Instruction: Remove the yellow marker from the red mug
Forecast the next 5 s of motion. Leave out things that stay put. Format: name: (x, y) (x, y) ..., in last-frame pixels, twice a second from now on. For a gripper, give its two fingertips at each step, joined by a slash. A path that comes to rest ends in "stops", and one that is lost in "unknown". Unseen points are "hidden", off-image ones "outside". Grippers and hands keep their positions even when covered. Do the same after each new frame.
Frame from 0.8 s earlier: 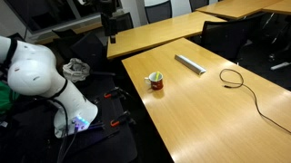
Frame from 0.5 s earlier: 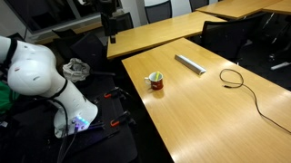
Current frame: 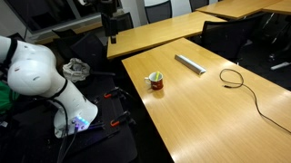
yellow marker: (156, 79) (156, 79) (156, 79) (156, 79) (156, 79) (156, 80) (155, 79) (149, 71) (142, 63) (144, 72) (146, 78)
gripper: (115, 43)/(109, 37) (137, 57)/(128, 52) (150, 72)/(140, 68) (157, 76)/(147, 73) (159, 78)/(151, 76) (159, 79)/(153, 78) (158, 78)/(156, 77) (153, 68)/(151, 67) (143, 60)/(141, 59) (144, 72)/(142, 70) (151, 75)/(148, 73)

